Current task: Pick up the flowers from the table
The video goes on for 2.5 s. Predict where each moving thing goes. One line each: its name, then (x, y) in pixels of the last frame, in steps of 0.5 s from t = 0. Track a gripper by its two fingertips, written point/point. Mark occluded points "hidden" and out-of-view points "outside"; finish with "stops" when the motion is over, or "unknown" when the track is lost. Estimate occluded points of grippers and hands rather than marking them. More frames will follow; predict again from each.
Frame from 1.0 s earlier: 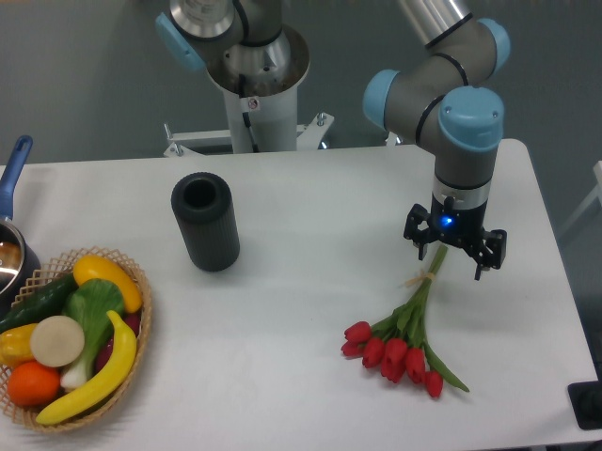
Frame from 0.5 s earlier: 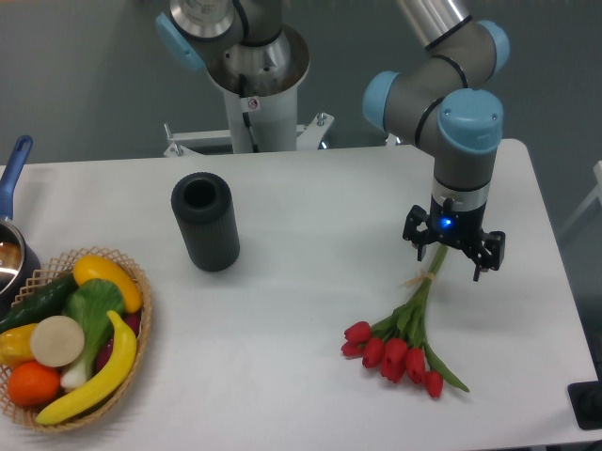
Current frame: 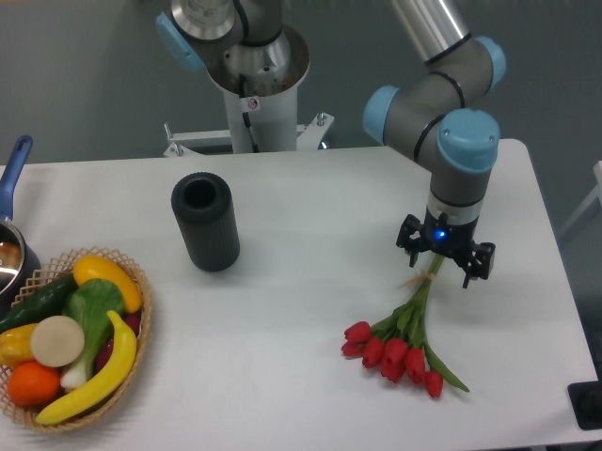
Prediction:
bunch of red tulips: (405, 331) (405, 331) (405, 331) (402, 328) (408, 325) (434, 328)
gripper: (465, 282)/(416, 263) (448, 296)/(402, 275) (438, 307)/(394, 284) (420, 298)/(413, 294) (426, 294)/(426, 294) (455, 297)/(455, 297)

